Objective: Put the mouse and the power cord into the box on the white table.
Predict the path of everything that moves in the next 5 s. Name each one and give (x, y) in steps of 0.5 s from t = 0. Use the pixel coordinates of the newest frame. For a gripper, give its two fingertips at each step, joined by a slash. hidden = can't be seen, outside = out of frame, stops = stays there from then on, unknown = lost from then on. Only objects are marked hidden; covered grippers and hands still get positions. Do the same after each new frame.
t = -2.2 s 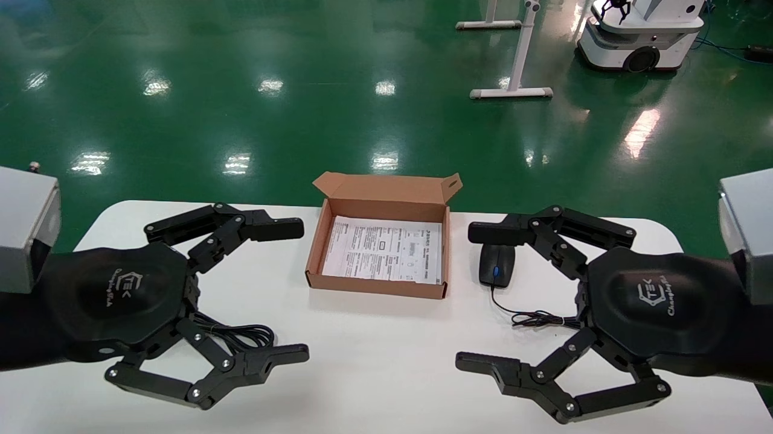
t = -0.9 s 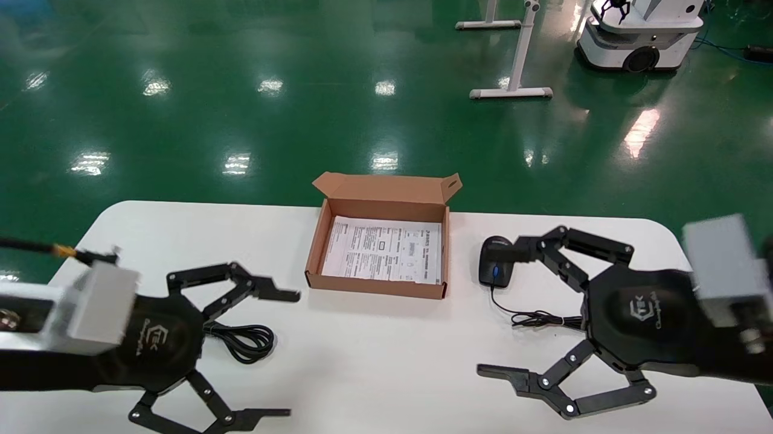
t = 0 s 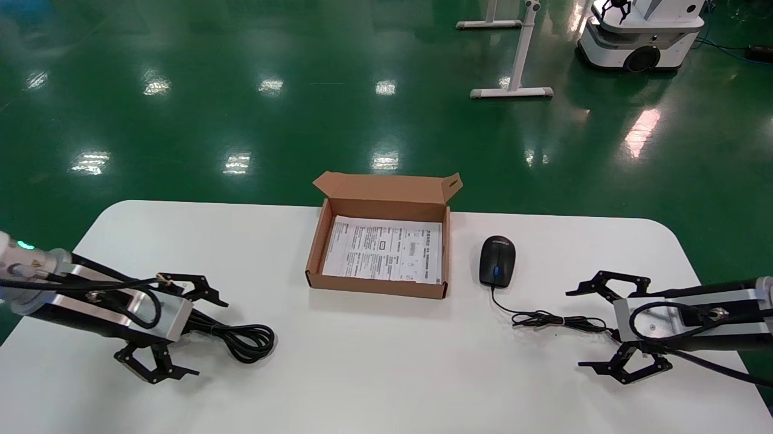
black wired mouse: (498, 264) (498, 264) (498, 264) (498, 264) (497, 263) (496, 262) (494, 261) (448, 207) (392, 184) (369, 203) (366, 223)
bundled black power cord: (226, 335) (226, 335) (226, 335) (226, 335) (225, 330) (225, 321) (224, 313) (205, 196) (222, 59) (243, 9) (243, 25)
robot's left gripper: (192, 368)/(219, 316) (178, 371)/(208, 322) (177, 349)/(203, 302) (180, 345)/(204, 301) (187, 339)/(204, 308) (195, 330)/(201, 318) (196, 312)/(198, 308) (183, 212)/(183, 209) (212, 77)/(211, 73) (239, 25)/(237, 21) (224, 44)/(223, 40)
robot's right gripper: (585, 354)/(575, 299) (576, 343)/(567, 292) (565, 334)/(559, 285) (562, 334)/(559, 289) (558, 326)/(555, 296) (555, 317)/(554, 306) (549, 290)/(549, 286) (520, 173)/(520, 169) (445, 122)/(445, 118) (403, 174)/(403, 170) (389, 219)/(389, 215)

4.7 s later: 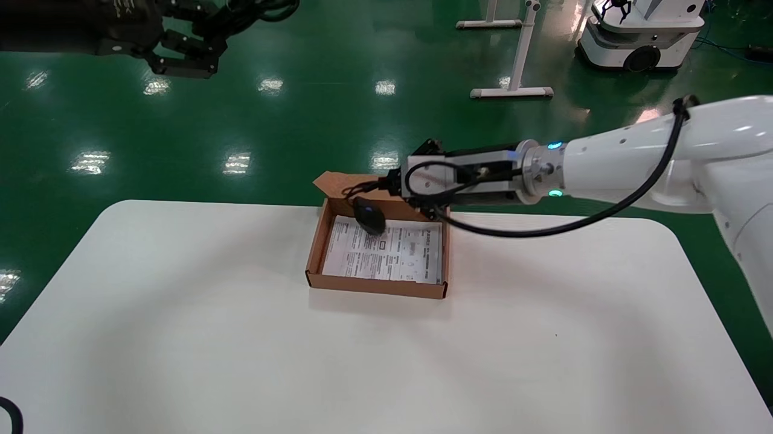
black wired mouse: (368, 215) (364, 228) (359, 242) stops
bundled black power cord: (245, 11) (242, 34) (239, 58) (304, 115) (359, 165) (378, 190) (384, 217) (390, 245) (393, 256) stops
robot's left gripper: (234, 34)/(233, 30) (221, 50)/(220, 46) (227, 80)/(226, 76) (274, 128)/(273, 124) (329, 165)/(328, 162) (360, 205)/(360, 202) (373, 234)/(374, 230) (372, 238)/(374, 226) (379, 244)/(379, 211) (376, 243)/(367, 193) (353, 247)/(339, 187)
robot's right gripper: (394, 192)/(394, 188) (389, 228)/(389, 224) (391, 227)/(390, 221) (465, 150)/(469, 127) (572, 131)/(585, 85) (586, 135)/(602, 79) (585, 134)/(601, 76) (585, 134)/(601, 76) (562, 138)/(582, 80) (528, 152)/(553, 94) (504, 187)/(528, 125)

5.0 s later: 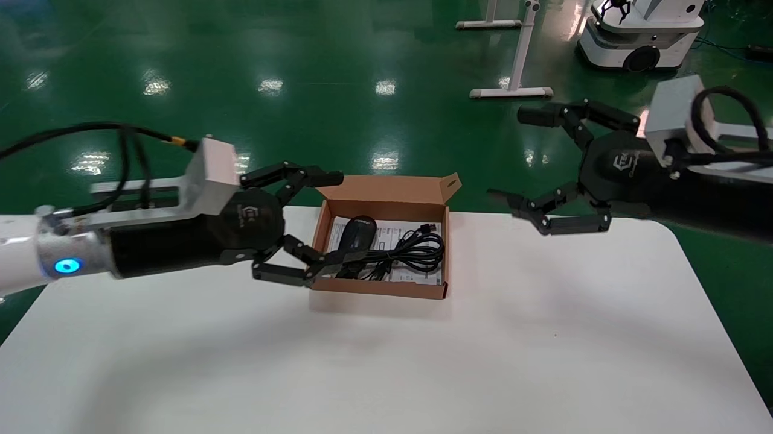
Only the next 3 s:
robot's left gripper: (353, 247)/(339, 187) (314, 289)/(305, 210) (284, 355)/(286, 250) (286, 347)/(287, 245) (288, 342)/(288, 243) stops
robot's right gripper: (504, 187)/(528, 125) (486, 269)/(501, 190) (482, 363)/(485, 257) (482, 351)/(486, 250) (482, 345)/(487, 246) stops

